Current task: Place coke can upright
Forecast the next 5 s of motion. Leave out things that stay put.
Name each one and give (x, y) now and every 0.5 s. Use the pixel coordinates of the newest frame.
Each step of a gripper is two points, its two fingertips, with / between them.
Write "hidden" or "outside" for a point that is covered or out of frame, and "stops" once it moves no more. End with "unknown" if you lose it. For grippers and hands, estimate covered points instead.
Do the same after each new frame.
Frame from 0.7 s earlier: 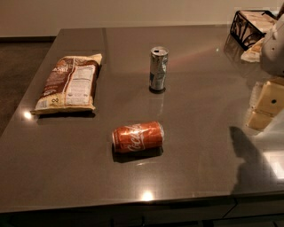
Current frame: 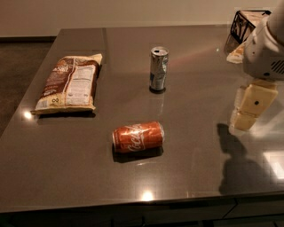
red coke can: (138, 137) (138, 137) (138, 137) (138, 137) (138, 137) (138, 137) (138, 137) (138, 137) (140, 134) (142, 126) (144, 114)
robot gripper: (236, 133)/(235, 112) (212, 134)/(211, 112) (191, 140)/(188, 115) (171, 149)/(167, 118) (155, 160)/(150, 122) (144, 165)/(139, 124) (136, 169)/(132, 126) (131, 159)/(129, 128) (129, 151)/(128, 124) (129, 140)/(128, 115) (129, 123)/(127, 99)

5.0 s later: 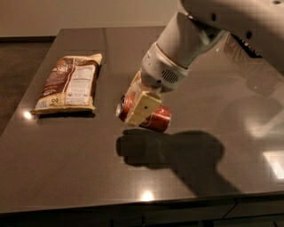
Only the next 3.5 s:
red coke can: (144, 114) (137, 108) (130, 102) (126, 106) (124, 110) (122, 114) (121, 118) (120, 117)
robot gripper: (129, 123)/(127, 99) (120, 114)/(122, 91) (111, 105)/(117, 83) (109, 107)/(116, 85) (109, 111)/(117, 89) (109, 115)/(117, 93) (110, 119)/(118, 98) (109, 118)/(117, 97)

